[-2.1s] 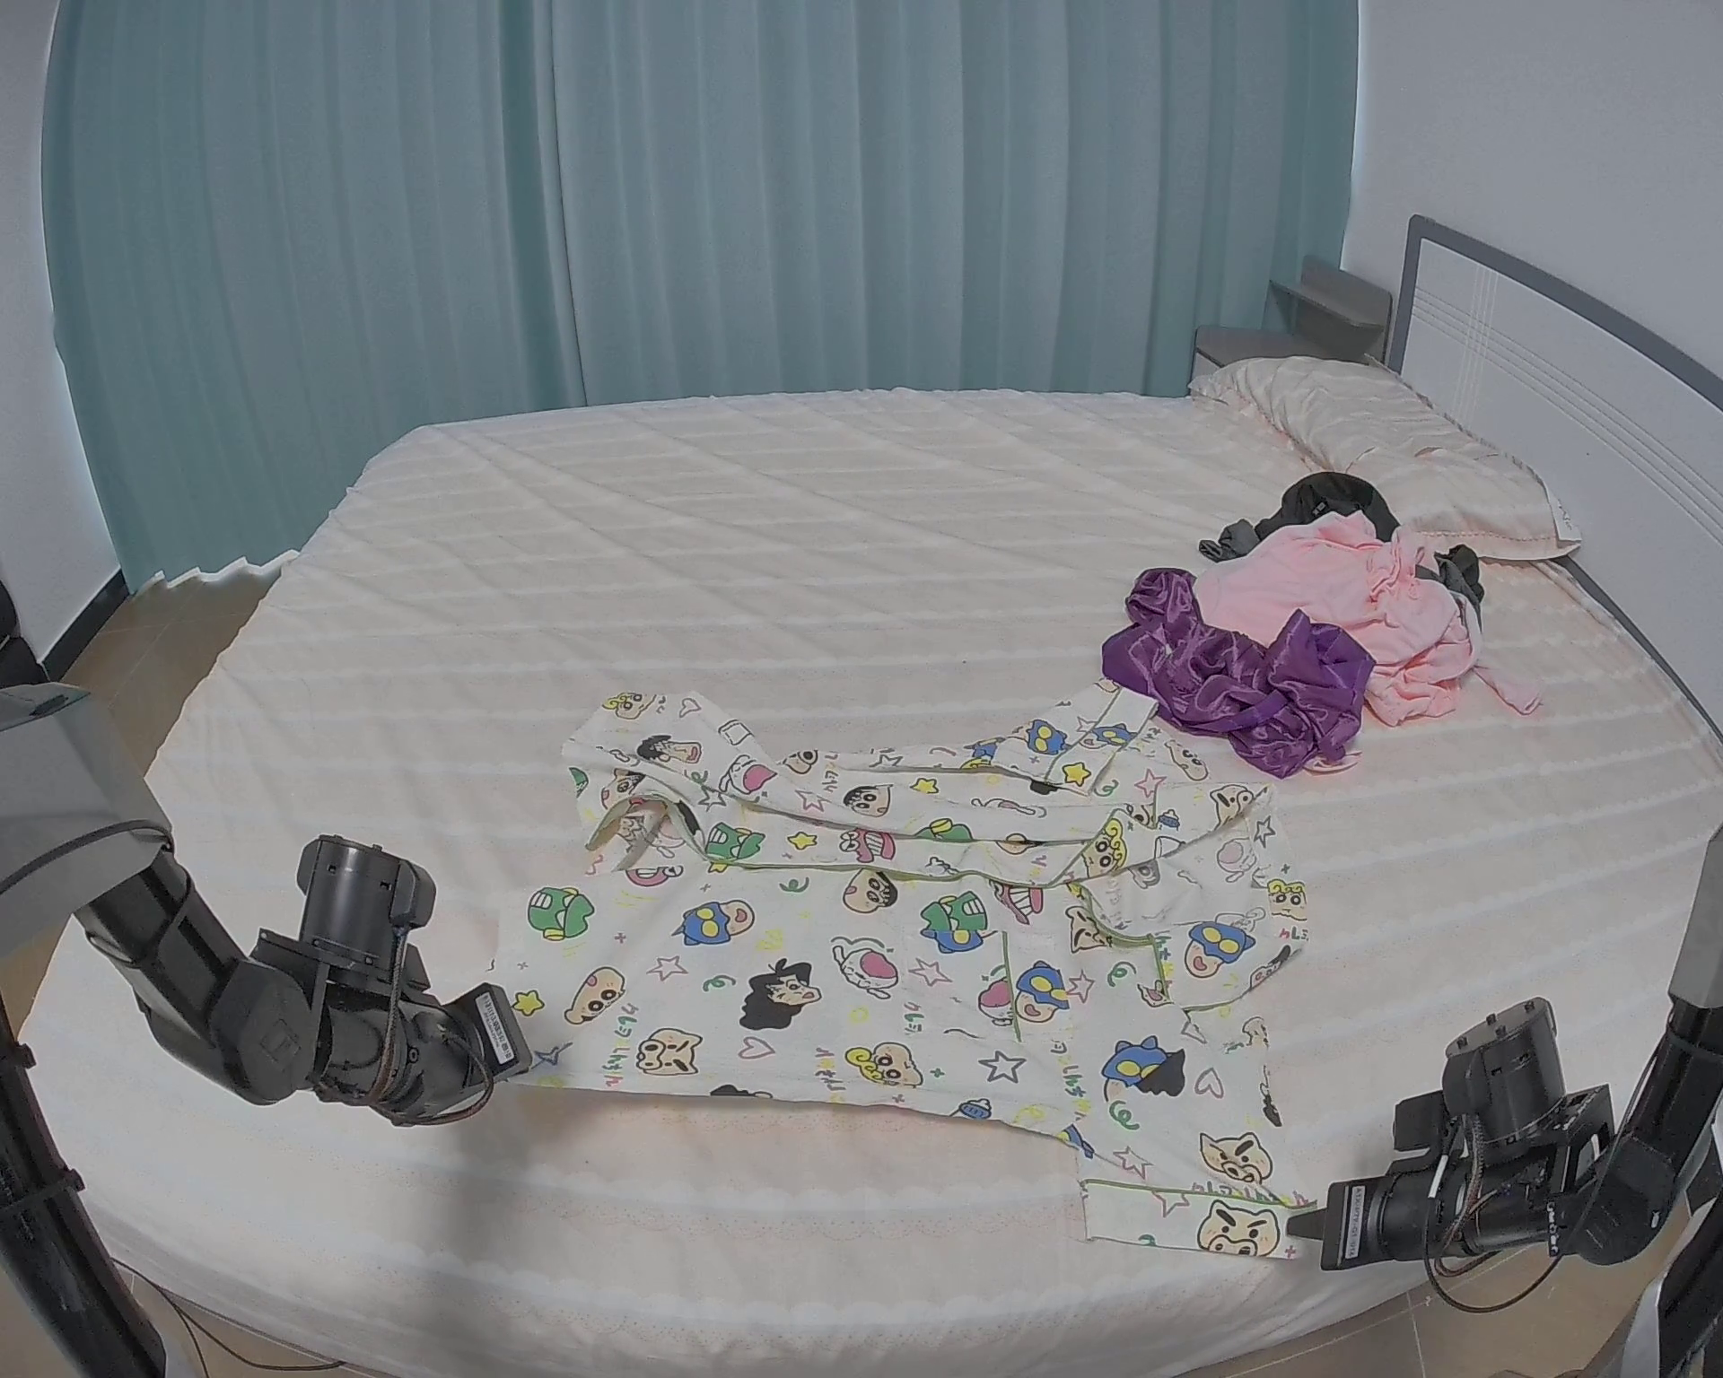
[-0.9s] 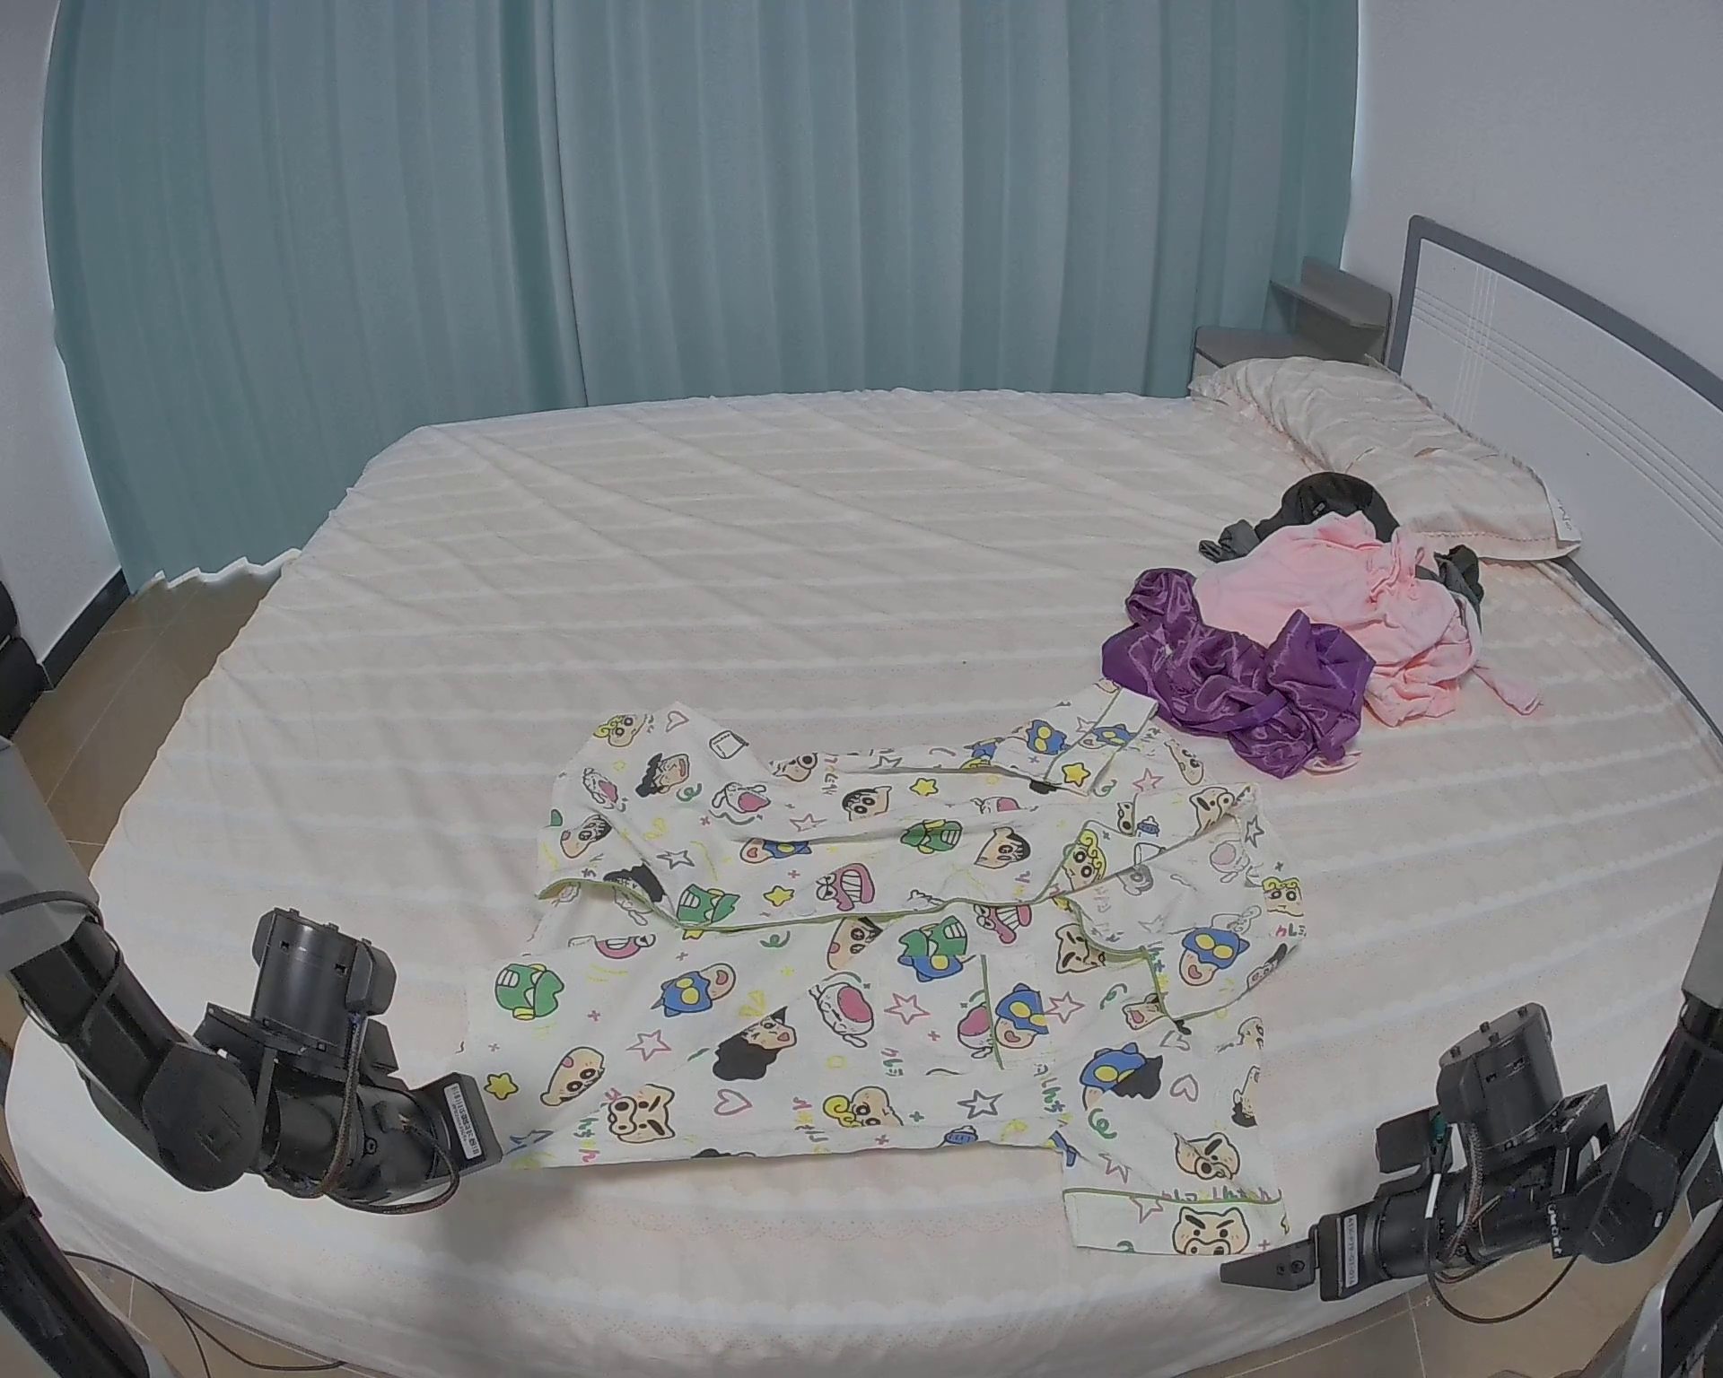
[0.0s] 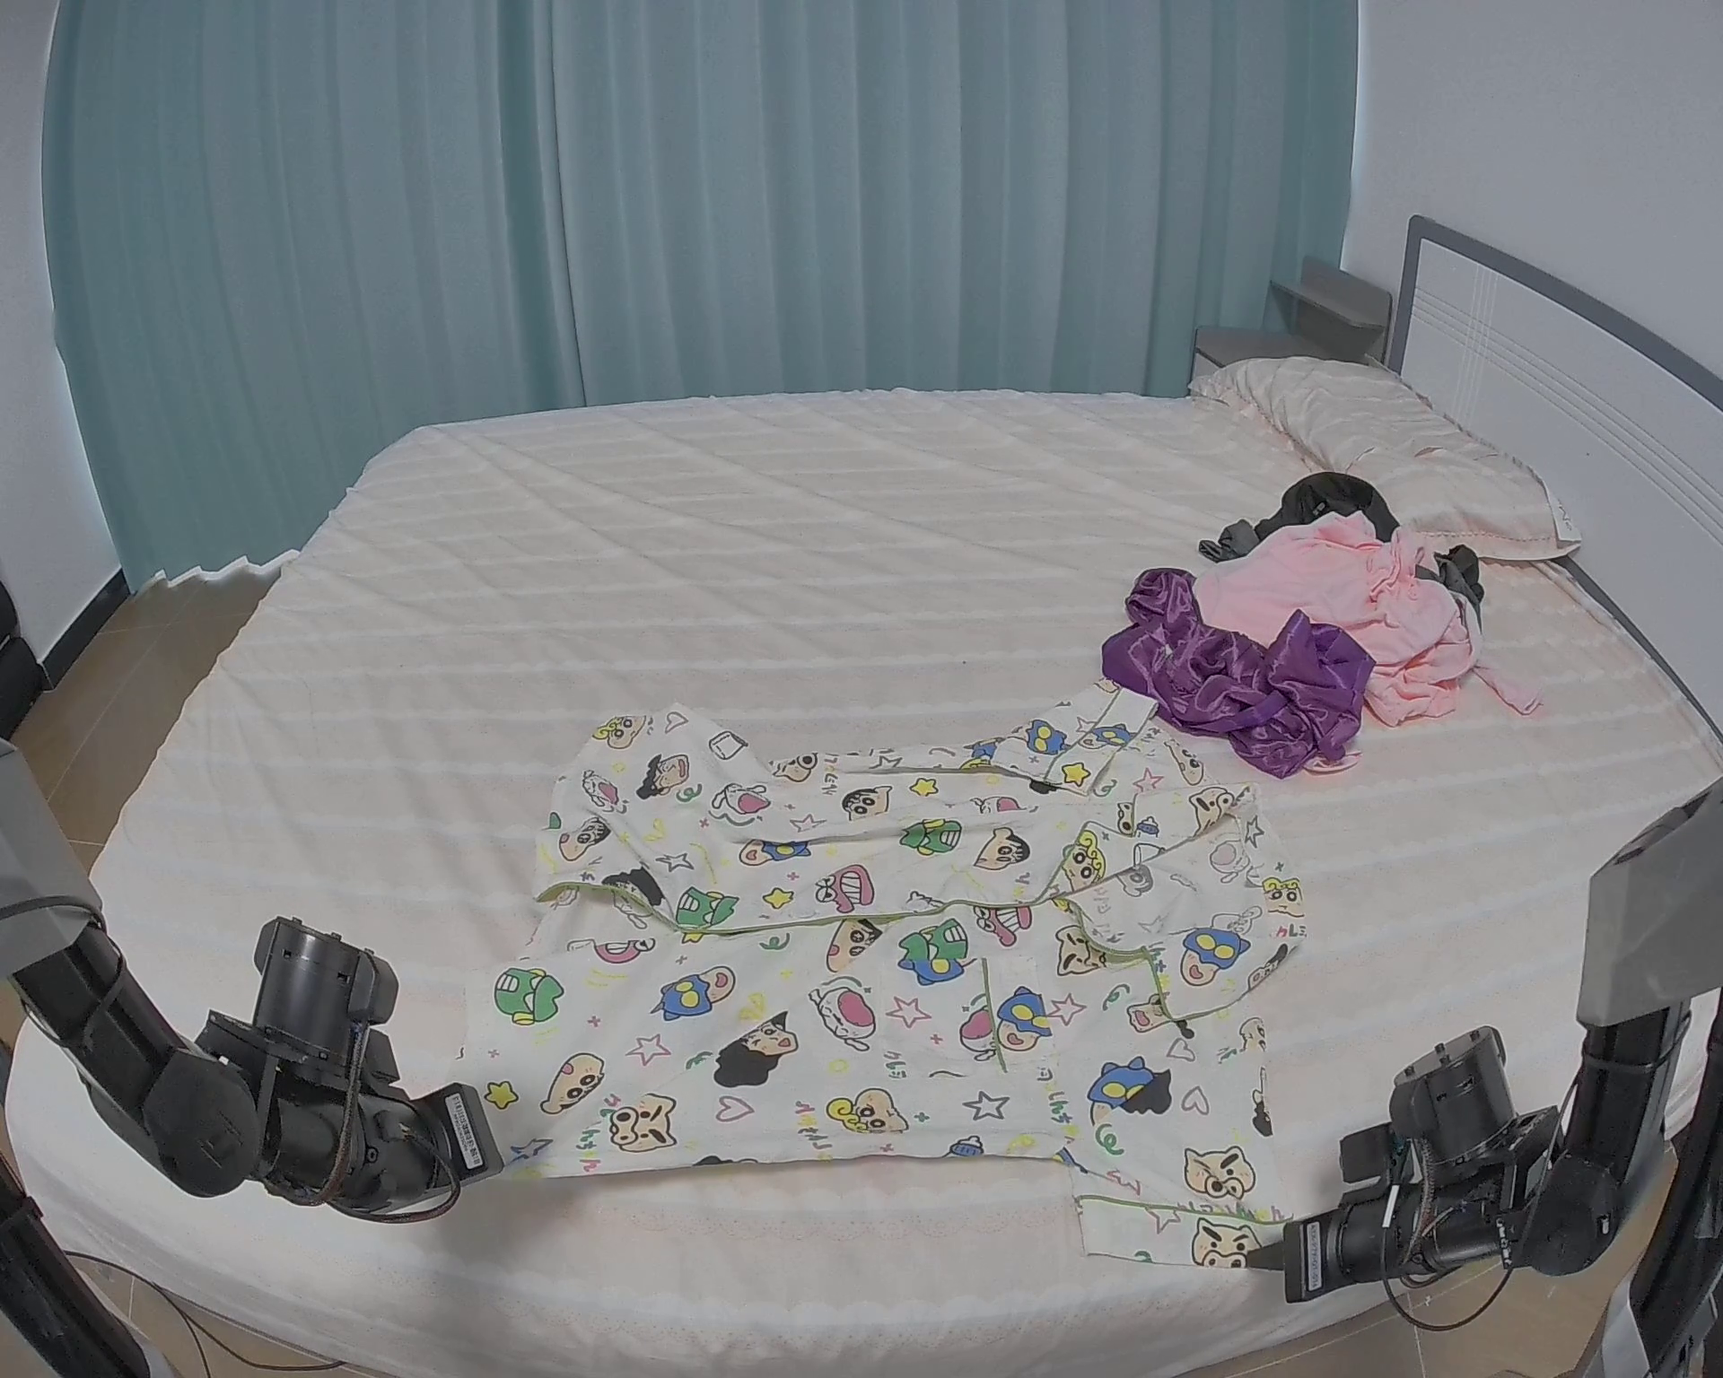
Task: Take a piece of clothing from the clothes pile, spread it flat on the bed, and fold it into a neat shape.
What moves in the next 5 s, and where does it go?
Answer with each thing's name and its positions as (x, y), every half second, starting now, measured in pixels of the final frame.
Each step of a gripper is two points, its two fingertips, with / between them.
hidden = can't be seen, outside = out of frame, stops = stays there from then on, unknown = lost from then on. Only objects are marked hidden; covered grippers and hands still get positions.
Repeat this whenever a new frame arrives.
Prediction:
white cartoon-print pajama shirt: (907, 969) (899, 998) (896, 1025) stops
robot's left gripper: (491, 1164)/(496, 1162) (482, 1213)/(487, 1212) (486, 1276)/(492, 1275) (433, 1296)/(539, 1279) (430, 1148)/(534, 1098) (436, 1085)/(534, 1036) (453, 1083)/(505, 1057) (508, 1093)/(513, 1092) (574, 1171)/(579, 1170) (597, 1209)/(603, 1209) (556, 1222)/(689, 1229)
robot's right gripper: (1252, 1253)/(1256, 1252) (1302, 1277)/(1307, 1276) (1323, 1308)/(1327, 1305) (1279, 1330)/(1367, 1283) (1264, 1284)/(1362, 1249) (1258, 1266)/(1355, 1235) (1258, 1268)/(1354, 1236) stops

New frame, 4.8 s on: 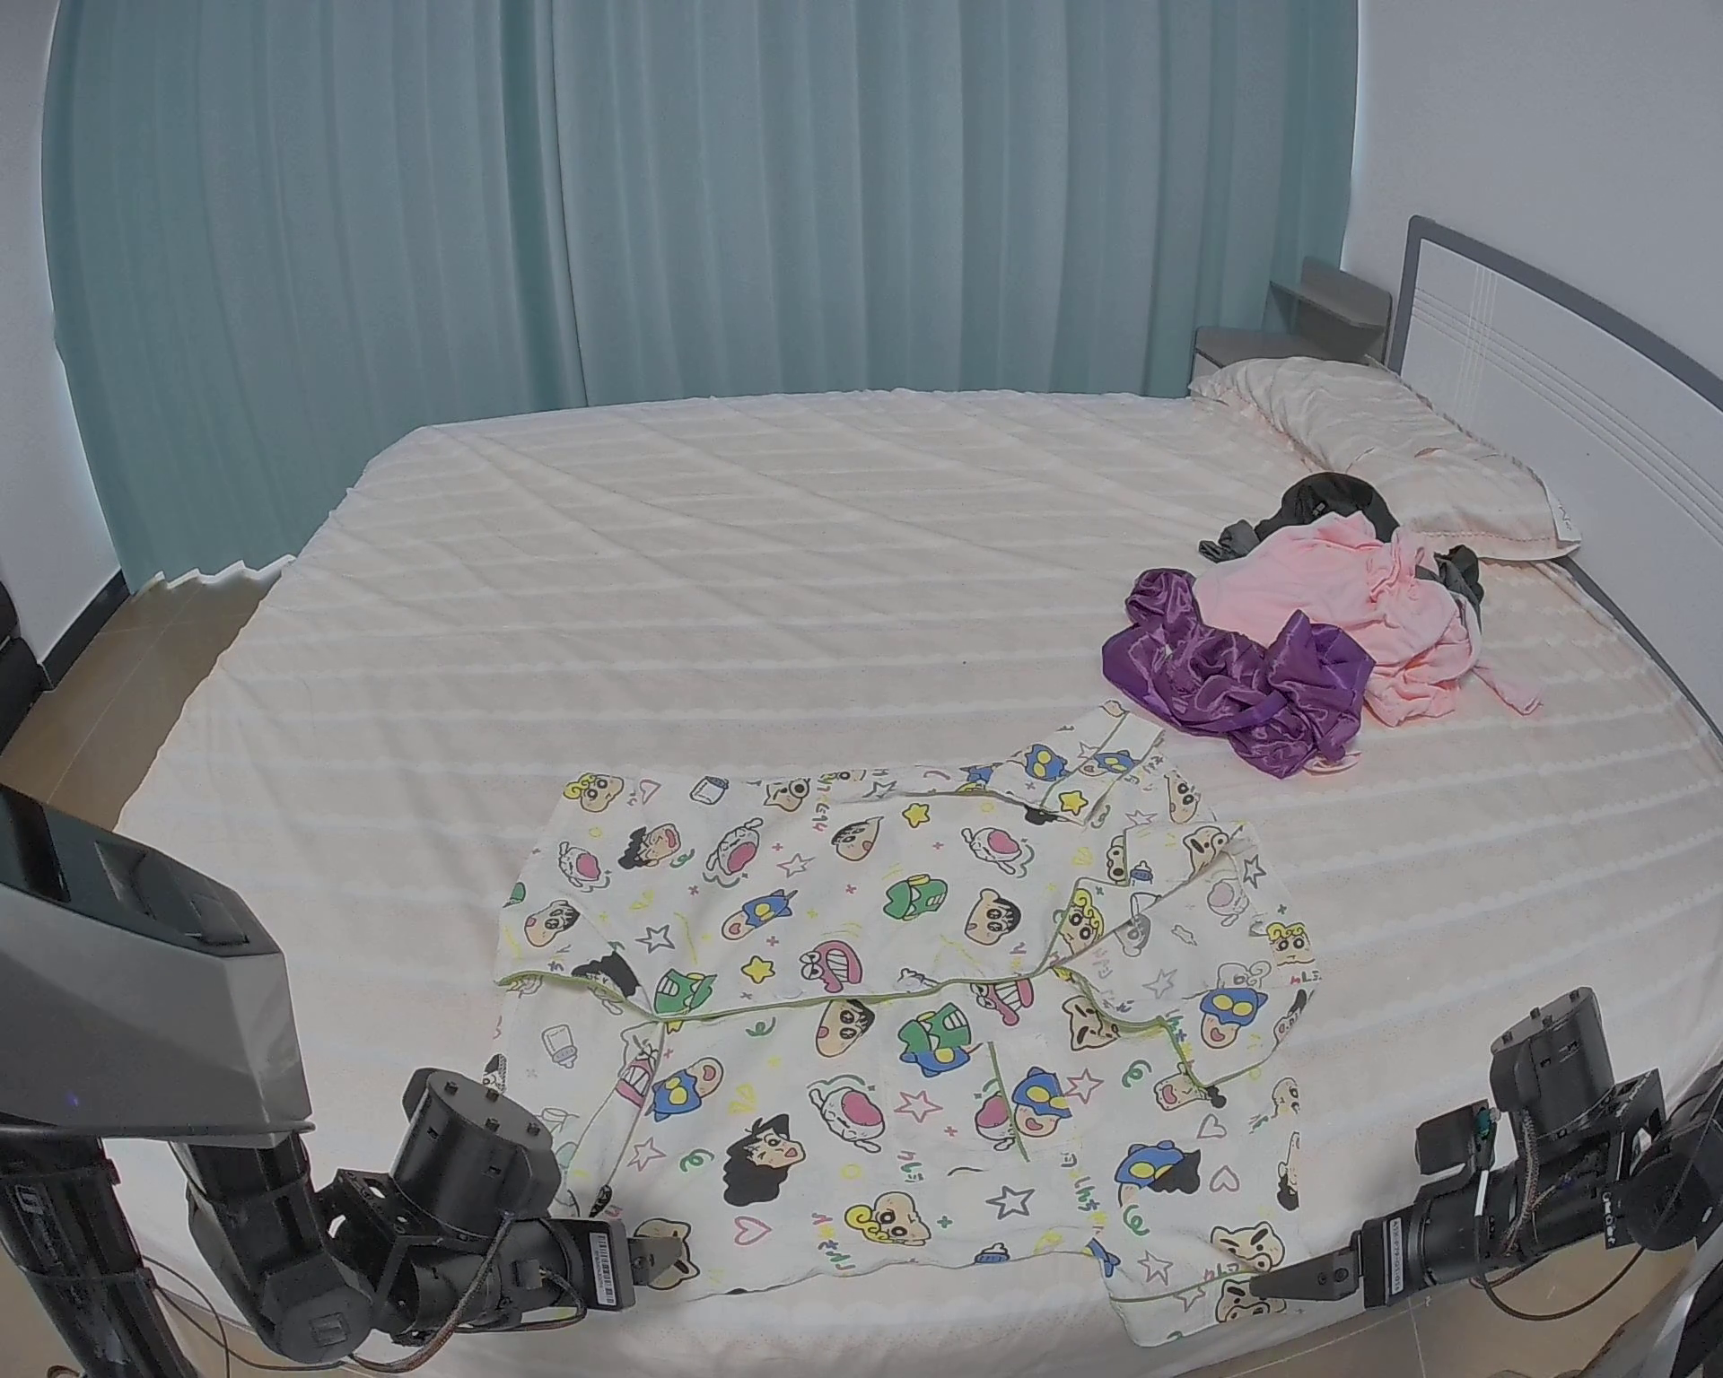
robot's left gripper: (563, 1238)/(669, 1244) (534, 1191)/(668, 1196) (536, 1148)/(649, 1092) (555, 1151)/(656, 1078) (604, 1176)/(713, 1111) (657, 1220)/(778, 1166) (628, 1207)/(746, 1149) (544, 1196)/(646, 1125) (588, 1220)/(676, 1130) (593, 1195)/(678, 1103) (560, 1157)/(640, 1062)

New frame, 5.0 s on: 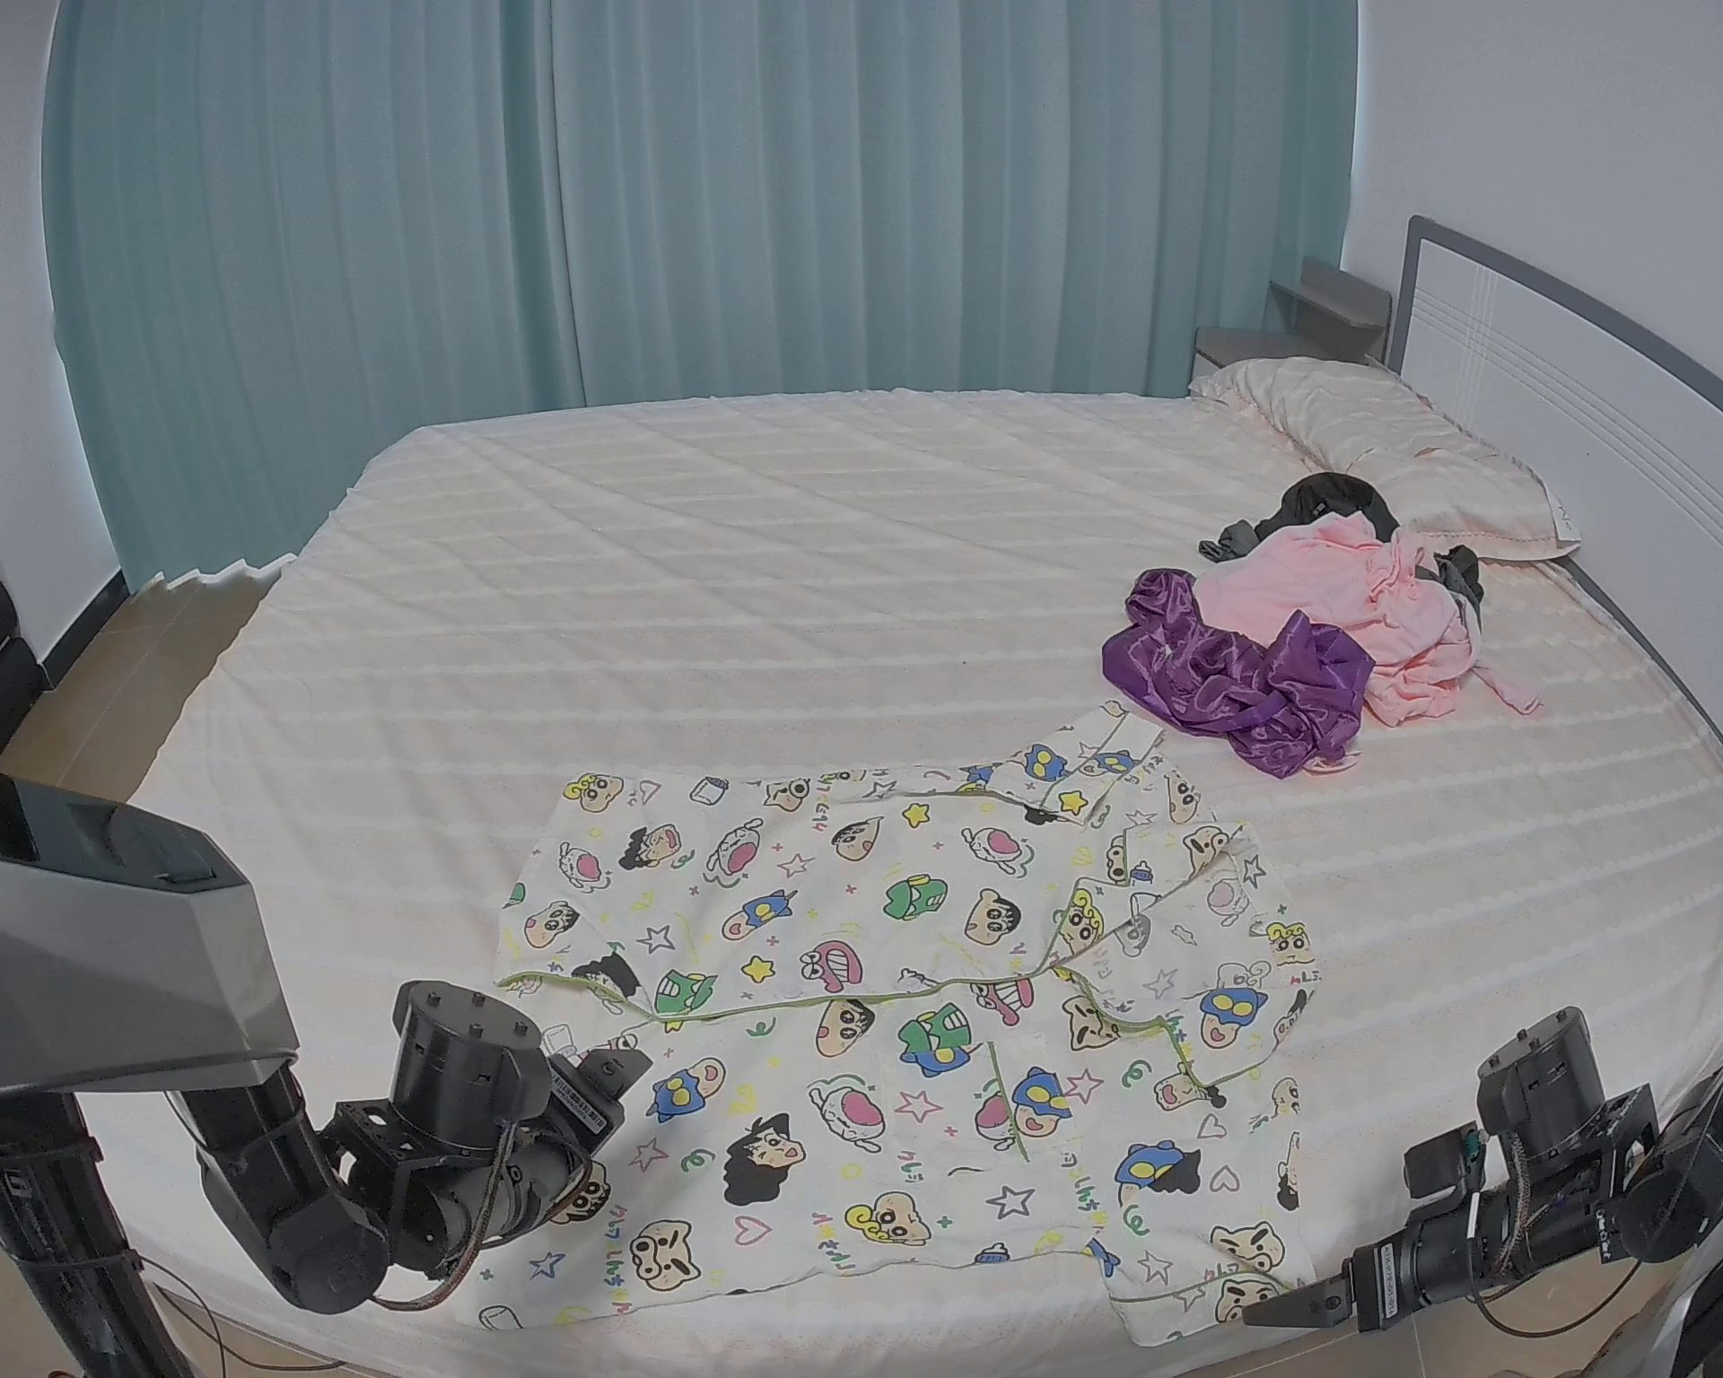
robot's left gripper: (560, 1157)/(640, 1062) (487, 1056)/(557, 960) (414, 991)/(470, 898) (423, 1009)/(478, 918) (429, 1023)/(483, 932) (431, 1025)/(485, 934) (432, 1029)/(486, 938) (431, 1030)/(485, 939) (429, 1009)/(484, 918) (482, 959)/(548, 872) (508, 983)/(578, 902)
robot's right gripper: (1247, 1310)/(1345, 1268) (1247, 1309)/(1345, 1267) (1247, 1308)/(1345, 1266) (1261, 1255)/(1357, 1225) (1276, 1016)/(1363, 1045) (1256, 902)/(1335, 948) (1269, 928)/(1273, 930) (1318, 924)/(1322, 926) (1312, 893)/(1379, 950) (1339, 920)/(1397, 1001) (1346, 923)/(1400, 1006)

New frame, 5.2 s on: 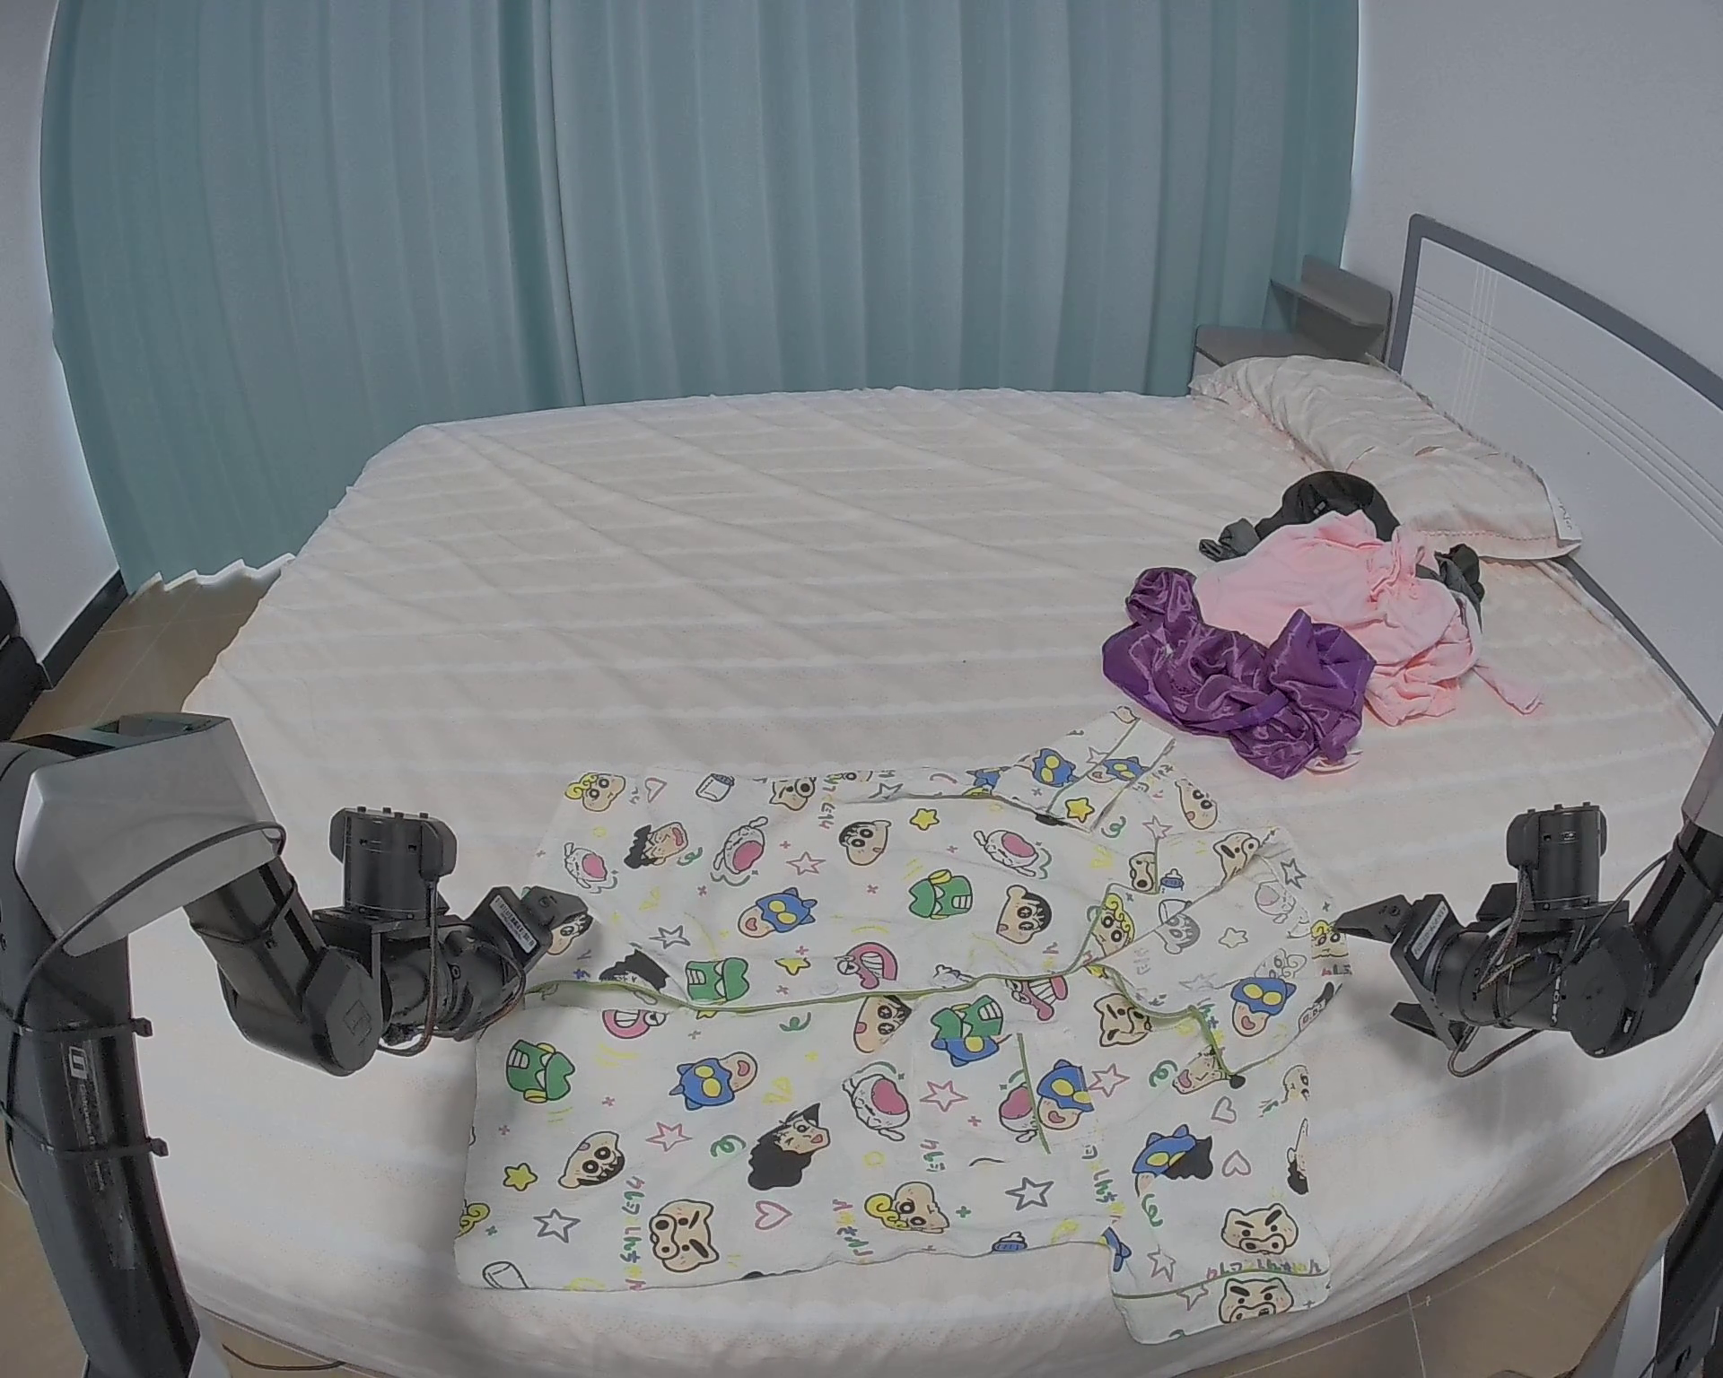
robot's left gripper: (511, 990)/(581, 911) (512, 965)/(517, 961) (517, 989)/(534, 974) (461, 932)/(544, 858) (517, 826)/(603, 764) (536, 833)/(620, 780) (563, 822)/(575, 815) (521, 793)/(524, 790) (495, 796)/(534, 764) (461, 884)/(534, 818) (467, 984)/(537, 910)
robot's right gripper: (1343, 925)/(1398, 1008) (1342, 926)/(1397, 1008) (1342, 927)/(1397, 1009) (1337, 933)/(1393, 1014) (1319, 950)/(1379, 1029) (1313, 961)/(1374, 1038) stops

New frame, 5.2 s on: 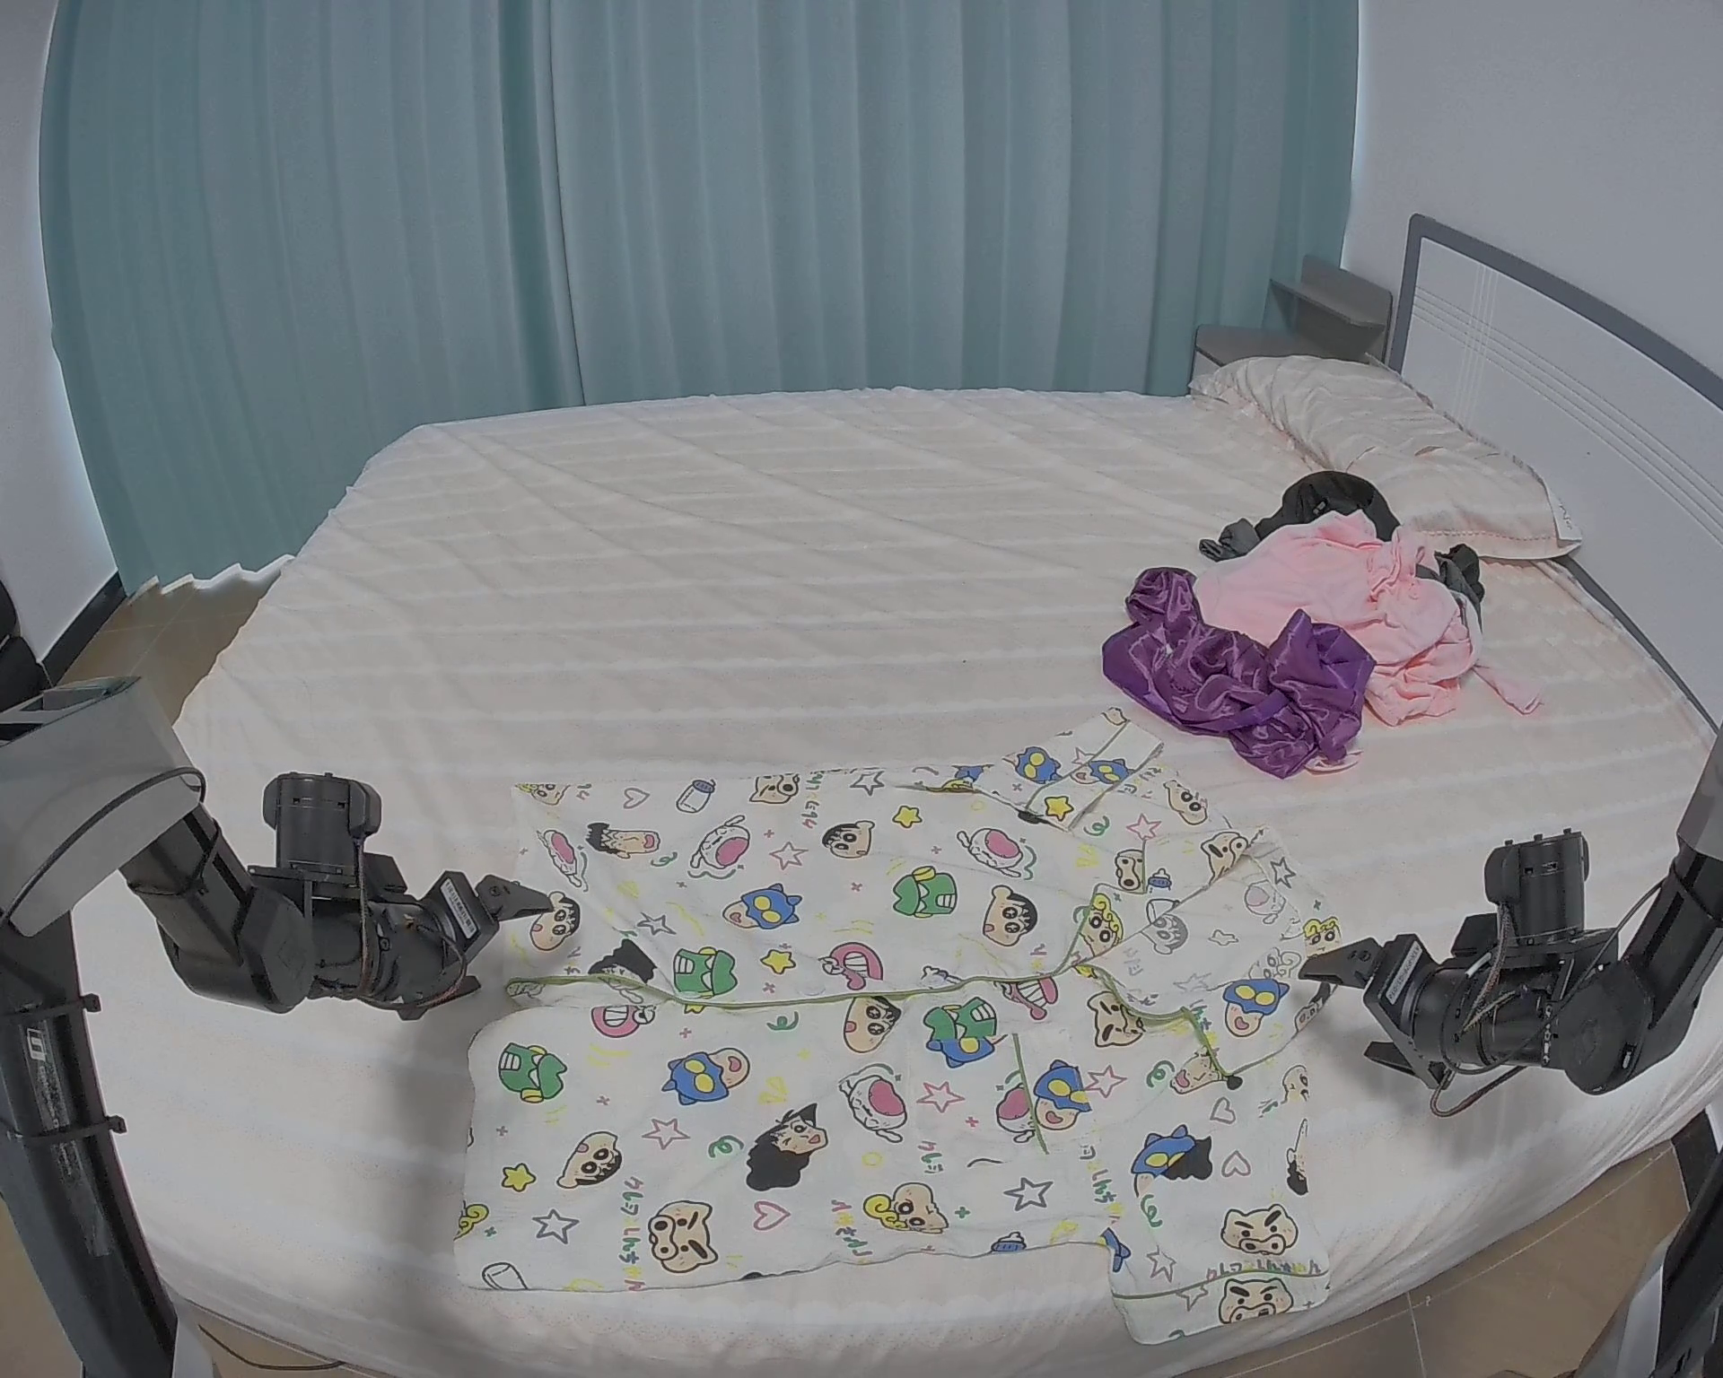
white cartoon-print pajama shirt: (899, 1025) (899, 1025) (899, 1025) (894, 1025) (891, 1025) (891, 1025) (894, 1050) (897, 1075) (899, 1095) stops
robot's left gripper: (478, 983)/(547, 909) (498, 980)/(570, 909) (518, 971)/(554, 937) (507, 959)/(511, 955) (498, 992)/(502, 988) (465, 1019)/(541, 962) (448, 997)/(518, 909) (461, 978)/(524, 884) (476, 991)/(535, 897) (473, 1016)/(533, 921) (466, 1016)/(524, 921)
robot's right gripper: (1307, 970)/(1370, 1047) (1306, 974)/(1368, 1050) (1306, 973)/(1369, 1049) (1306, 971)/(1369, 1048) (1305, 971)/(1368, 1047) (1304, 947)/(1365, 1025) (1238, 845)/(1302, 931) (1208, 811)/(1270, 902) (1148, 748)/(1202, 847) (1063, 783)/(1123, 873) (1027, 716)/(1085, 802)

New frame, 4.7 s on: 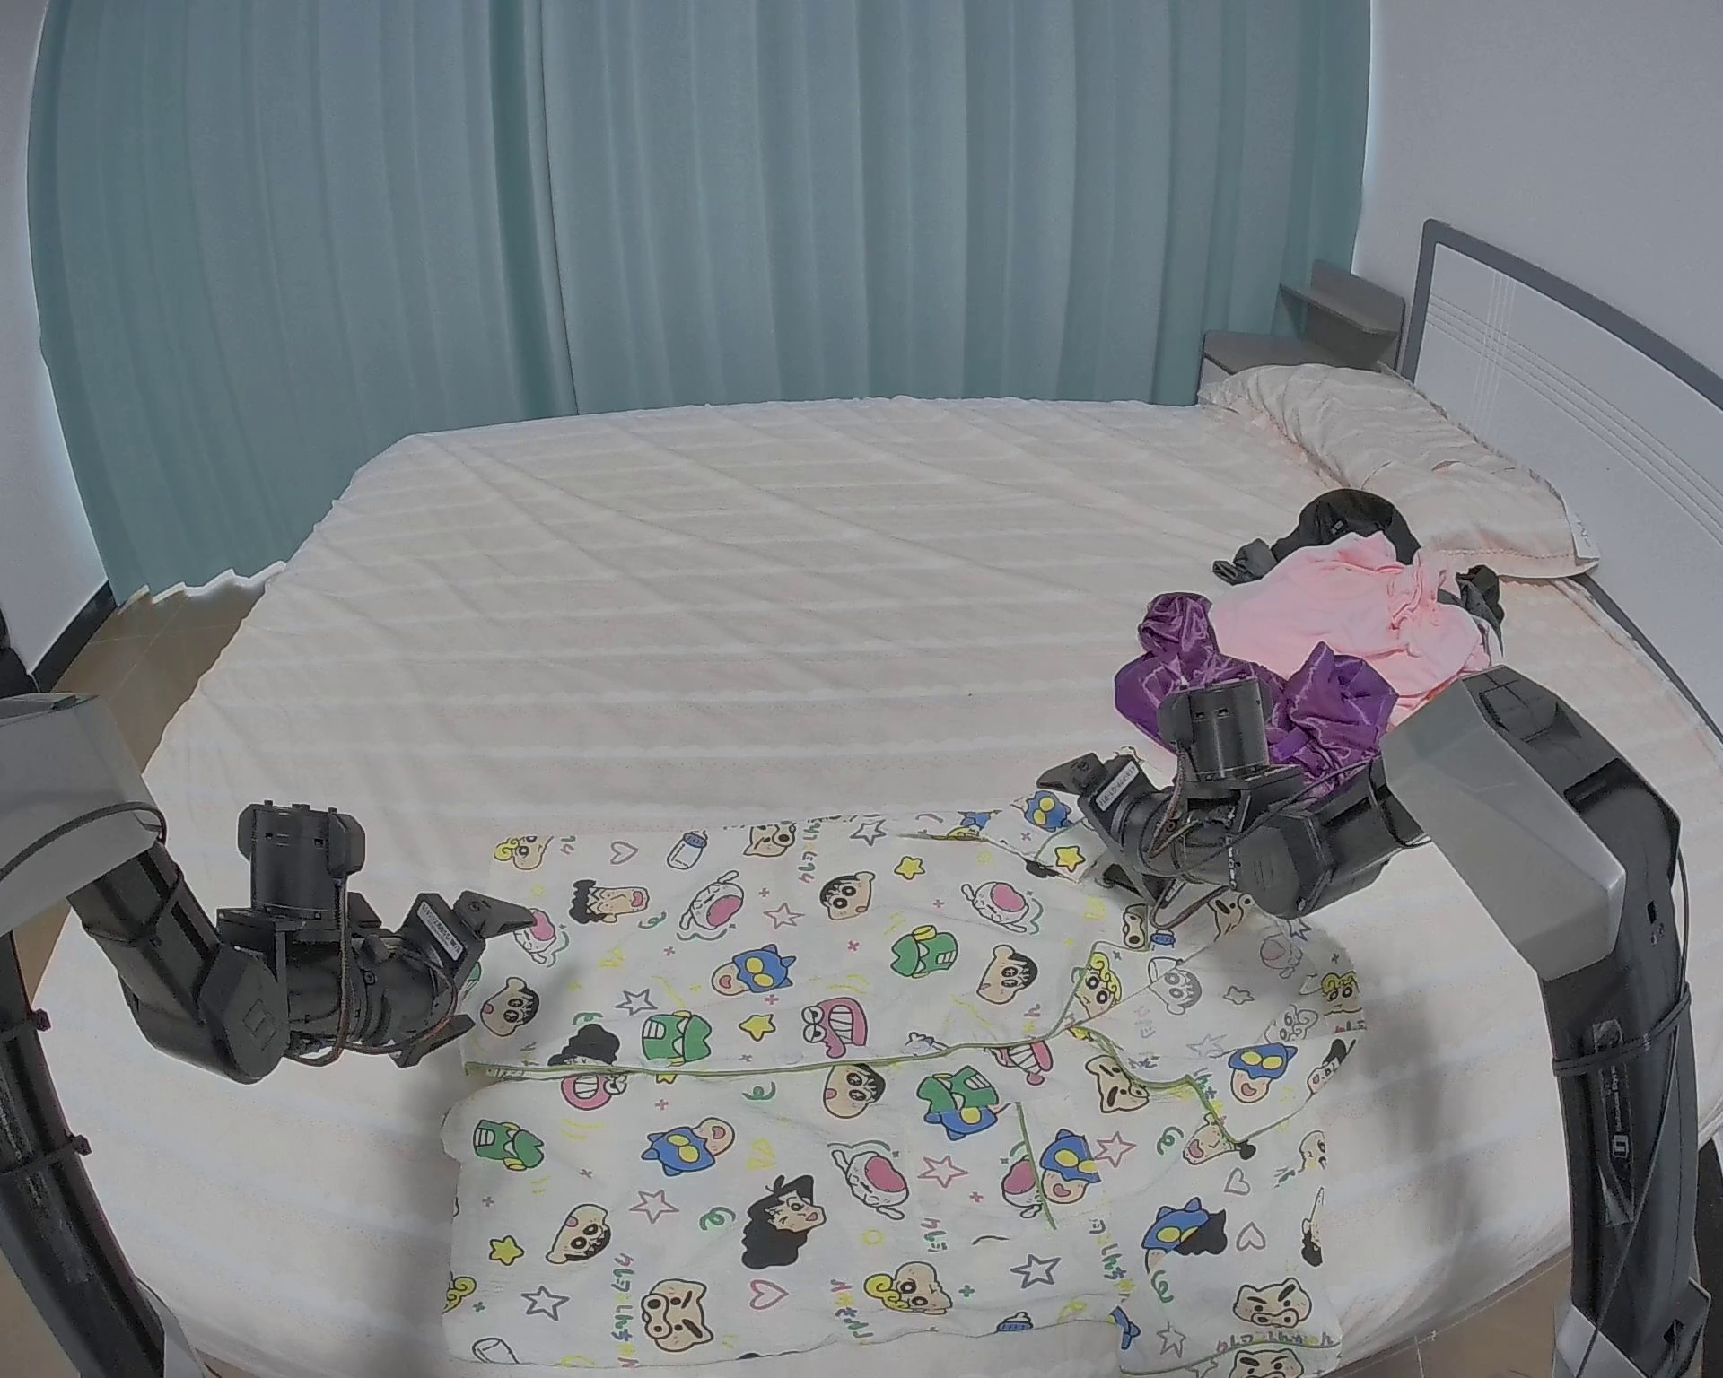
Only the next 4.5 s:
white cartoon-print pajama shirt: (899, 1095) (902, 1085) (900, 1085) (899, 1085) (899, 1075) (898, 1025) (896, 967) (896, 956) stops
robot's left gripper: (470, 1018)/(530, 922) (462, 1019)/(519, 924) (451, 1024)/(507, 929) (449, 1023)/(504, 928) (447, 1016)/(501, 921) (441, 1025)/(496, 930) (464, 1159)/(535, 1073) (463, 1220)/(563, 1162) (502, 1191)/(556, 1153) (520, 1153)/(524, 1150)
robot's right gripper: (1047, 782)/(1109, 868) (1039, 624)/(1090, 713) (1030, 621)/(1092, 696) (1071, 715)/(1144, 779) (1174, 825)/(1258, 885) (1266, 954)/(1346, 1023) (1281, 1052)/(1358, 1117) (1292, 1079)/(1365, 1139) (1287, 1098)/(1361, 1157) (1280, 1112)/(1356, 1168)

